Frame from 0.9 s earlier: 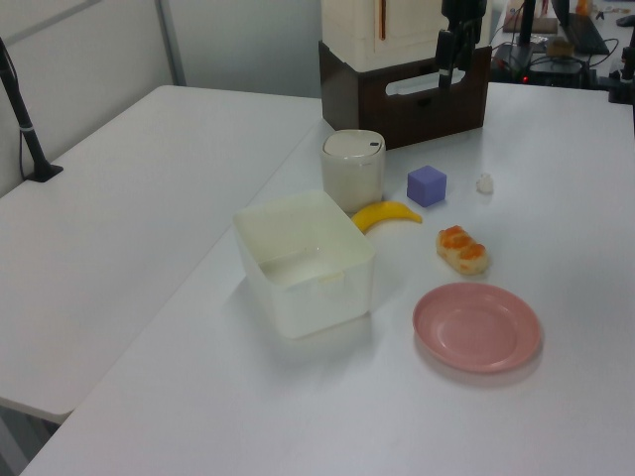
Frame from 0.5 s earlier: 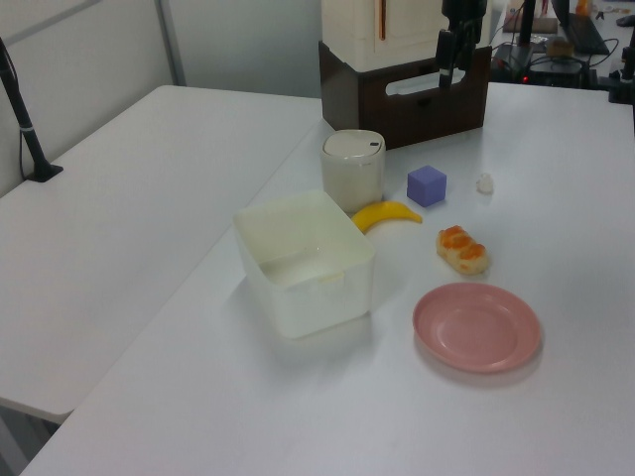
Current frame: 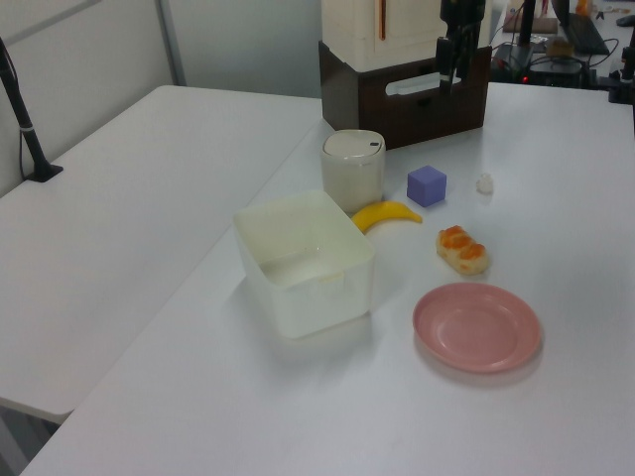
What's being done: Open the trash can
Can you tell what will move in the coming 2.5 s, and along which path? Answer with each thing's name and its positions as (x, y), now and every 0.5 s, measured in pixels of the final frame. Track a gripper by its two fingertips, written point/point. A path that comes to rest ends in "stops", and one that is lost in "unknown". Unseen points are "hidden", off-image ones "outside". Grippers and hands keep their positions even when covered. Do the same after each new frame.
gripper: (461, 78)/(445, 91) (451, 84)/(442, 92) (408, 93)/(407, 94) (371, 137)/(371, 137) (367, 146)/(367, 146) (414, 104)/(409, 108)

